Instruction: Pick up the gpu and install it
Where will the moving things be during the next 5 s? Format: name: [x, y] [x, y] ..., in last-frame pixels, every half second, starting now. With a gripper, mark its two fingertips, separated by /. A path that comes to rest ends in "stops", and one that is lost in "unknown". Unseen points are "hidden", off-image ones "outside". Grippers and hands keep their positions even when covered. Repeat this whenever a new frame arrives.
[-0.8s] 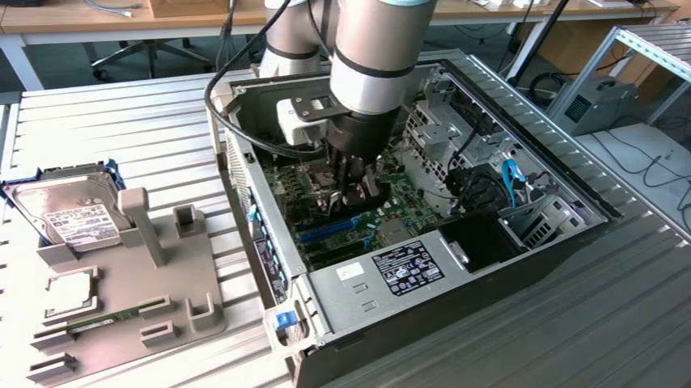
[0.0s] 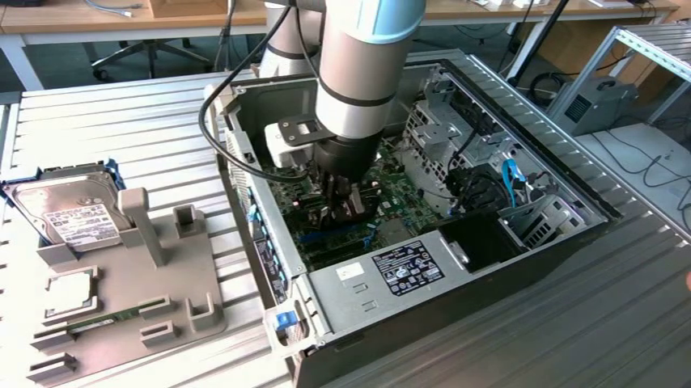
gripper: [329, 211]/[334, 220] [329, 211]/[334, 220] [329, 212]/[334, 221] [329, 211]/[334, 220] [329, 211]/[334, 220] [329, 212]/[333, 221] [329, 213]/[333, 222] [328, 212]/[334, 224] [328, 210]/[335, 223] [329, 199]/[336, 212] [330, 192]/[337, 205]

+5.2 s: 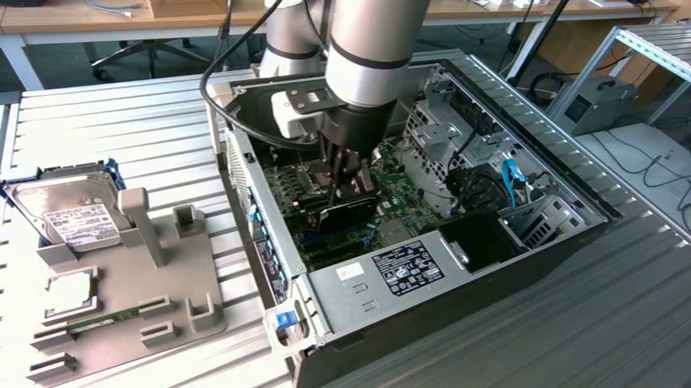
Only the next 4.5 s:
gripper: [333, 192]/[339, 204] [346, 195]/[346, 195] [348, 194]/[349, 194] [349, 194]/[349, 194] [342, 197]/[342, 197] [327, 203]/[327, 204] [324, 207]/[324, 208] [322, 211]/[322, 211] [322, 210]/[323, 210] [328, 200]/[328, 200]

